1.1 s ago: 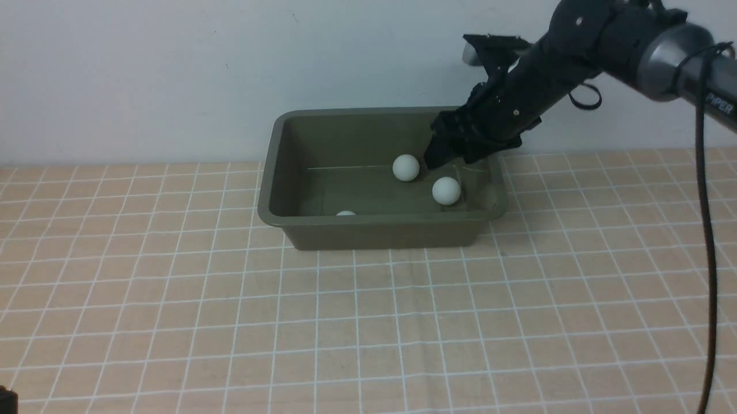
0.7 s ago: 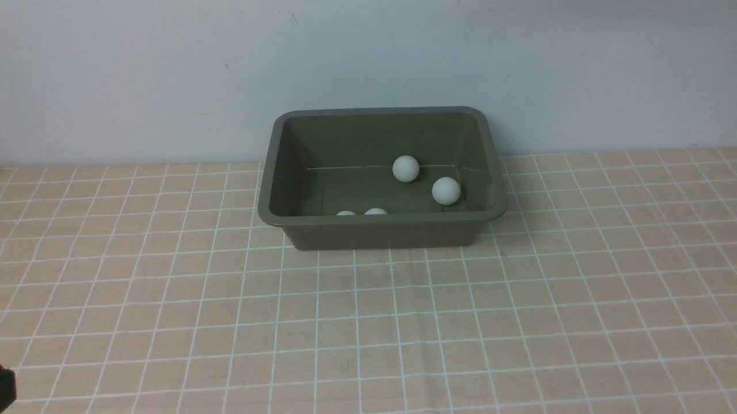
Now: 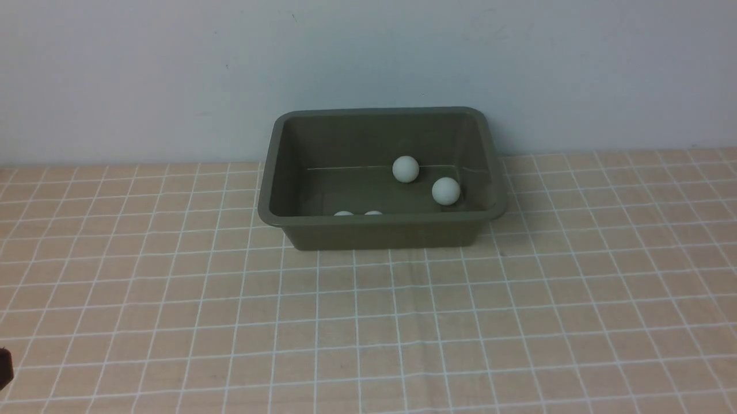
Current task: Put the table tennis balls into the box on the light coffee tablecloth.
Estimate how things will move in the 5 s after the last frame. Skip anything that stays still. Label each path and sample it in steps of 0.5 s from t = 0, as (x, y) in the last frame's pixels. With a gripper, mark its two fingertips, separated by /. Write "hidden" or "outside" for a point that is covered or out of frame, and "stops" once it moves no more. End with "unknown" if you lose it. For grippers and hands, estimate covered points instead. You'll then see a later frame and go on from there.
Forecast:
robot's left gripper: (5, 362)/(5, 362) (8, 372)/(8, 372) (8, 372)/(8, 372) (8, 372)/(8, 372) (8, 372)/(8, 372) (8, 372)/(8, 372) (8, 372)/(8, 372) outside outside outside outside

